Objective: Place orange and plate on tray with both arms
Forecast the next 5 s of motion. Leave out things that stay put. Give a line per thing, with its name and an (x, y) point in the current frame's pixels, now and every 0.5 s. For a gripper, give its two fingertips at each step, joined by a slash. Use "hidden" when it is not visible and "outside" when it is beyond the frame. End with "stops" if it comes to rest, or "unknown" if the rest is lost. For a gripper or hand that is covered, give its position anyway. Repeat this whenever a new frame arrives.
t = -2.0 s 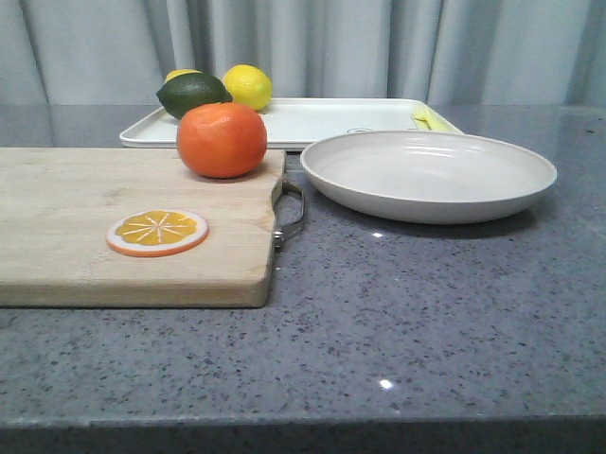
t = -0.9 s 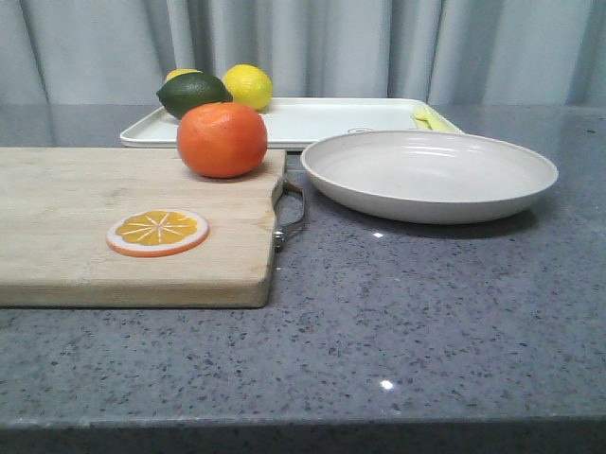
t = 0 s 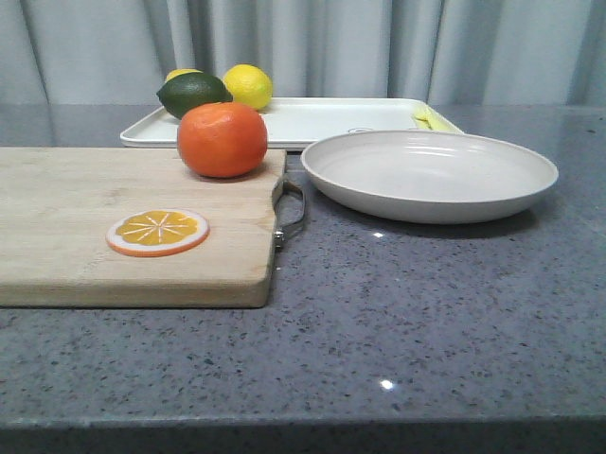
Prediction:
whole orange: (222, 140) (222, 140) (222, 140) (222, 140) (222, 140) (222, 140) (222, 140) (224, 140) (228, 124) (261, 90) (418, 98)
robot's left gripper: outside outside outside outside (212, 18)/(270, 17) (241, 74)/(296, 77) (227, 88)/(281, 92) (213, 128)/(266, 134) (217, 128)/(260, 133) (228, 63)/(272, 63) (395, 72)/(449, 74)

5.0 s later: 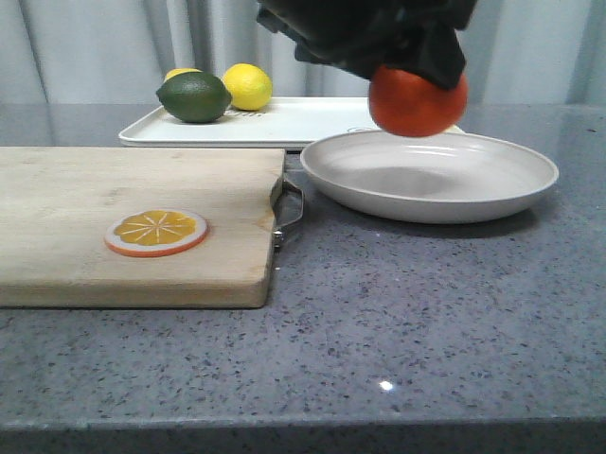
whole orange: (418, 98) (430, 148) (428, 155) (428, 155) (428, 155) (428, 155) (428, 155) (428, 155) (426, 155) (402, 147) (358, 90)
round white plate: (429, 176) (429, 176) (429, 176) (429, 176) (429, 176) (429, 176) (429, 176) (429, 176) (426, 176) (405, 170) (357, 110)
robot's left gripper: (395, 72)/(449, 74) (421, 128)/(479, 137) (395, 53)/(472, 54) outside outside stops
robot's right gripper: outside outside outside outside outside outside (554, 69)/outside (497, 174)/(556, 186) (503, 198)/(538, 204) (499, 189)/(506, 191) (452, 30)/(457, 32)

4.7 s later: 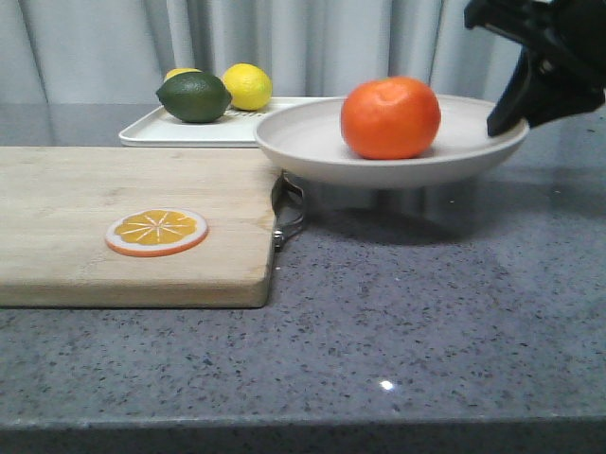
whole orange: (390, 118) (336, 71) (317, 76) (320, 97) (320, 102) stops
round white plate: (391, 141) (335, 89) (315, 91) (317, 109) (318, 115) stops
robot's right gripper: (490, 146)/(495, 148) (413, 38)/(417, 40) (372, 96)/(375, 98) (382, 112)/(386, 113) (381, 118)/(385, 120) (364, 82)/(400, 97) outside outside outside stops

